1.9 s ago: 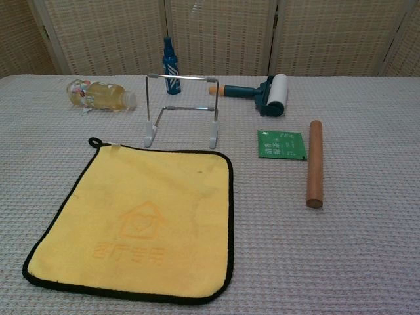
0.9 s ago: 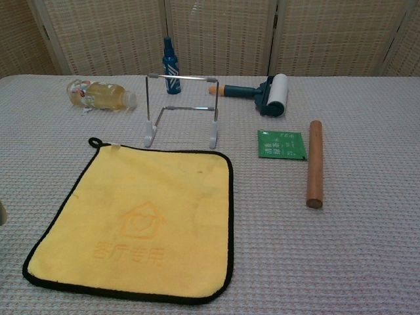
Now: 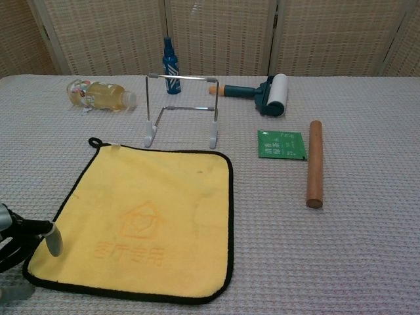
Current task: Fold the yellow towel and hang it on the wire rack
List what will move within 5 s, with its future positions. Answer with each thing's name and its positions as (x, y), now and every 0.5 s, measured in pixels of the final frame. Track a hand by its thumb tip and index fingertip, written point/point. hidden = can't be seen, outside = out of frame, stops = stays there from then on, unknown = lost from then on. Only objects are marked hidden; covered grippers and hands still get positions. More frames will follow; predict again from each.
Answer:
yellow towel with dark backing: (142, 224) (142, 223) (143, 222) (144, 220) (144, 221) (144, 221) (143, 221) (141, 217) (146, 199) (149, 185) (153, 183)
left robot hand: (31, 289)/(56, 254) (42, 281)/(62, 248) (49, 270)/(58, 256) (45, 259)/(52, 253) (45, 261)/(52, 255) (43, 264)/(51, 255) (40, 264)/(49, 256) (35, 259)/(42, 250) (61, 212)/(68, 204) (83, 172)/(88, 165) (96, 161)/(100, 154)
right robot hand: outside outside outside (419, 177)/(396, 119) (299, 262)/(265, 215) (240, 301)/(211, 266) (220, 304)/(199, 280) (203, 282)/(199, 272) (209, 229)/(206, 220) (217, 187)/(216, 178) (222, 173)/(222, 165)

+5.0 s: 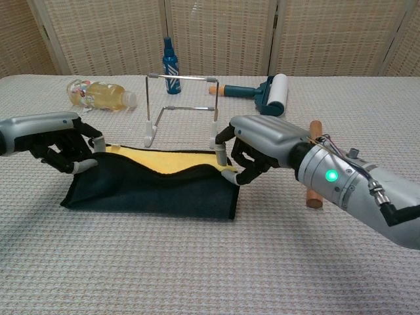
yellow towel with dark backing: (153, 183) (153, 180) (154, 177) (155, 175) (156, 173) (155, 174) (155, 174) (154, 174) (152, 173) (152, 149) (193, 98)
left robot hand: (96, 161)/(100, 154) (104, 149)/(107, 143) (106, 145)/(109, 140) (103, 146)/(117, 118) (91, 142)/(108, 104) (76, 140)/(95, 98) (52, 140)/(73, 93) (45, 140)/(66, 94) (41, 140)/(62, 93) (25, 135)/(46, 84) (17, 140)/(40, 88)
right robot hand: (222, 173)/(222, 165) (220, 168)/(220, 161) (220, 162)/(220, 155) (219, 158)/(219, 151) (213, 150)/(207, 140) (219, 152)/(203, 126) (241, 186)/(226, 166) (231, 184)/(219, 168) (222, 175)/(214, 163) (215, 116)/(208, 103) (216, 25)/(208, 18)

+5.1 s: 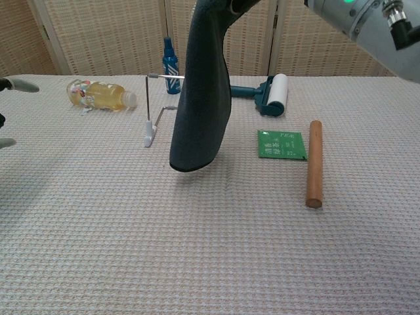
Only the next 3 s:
yellow towel with dark backing: (203, 86) (186, 68) (180, 62) (177, 93) (176, 107) stops
left robot hand: (16, 142)/(39, 89) (2, 148)/(26, 95) (0, 154)/(18, 100) (0, 154)/(15, 101) (0, 146)/(7, 94) outside outside
right robot hand: (217, 5)/(209, 0) outside outside (188, 15)/(176, 0) (205, 16)/(190, 0) (287, 33)/(270, 3) outside

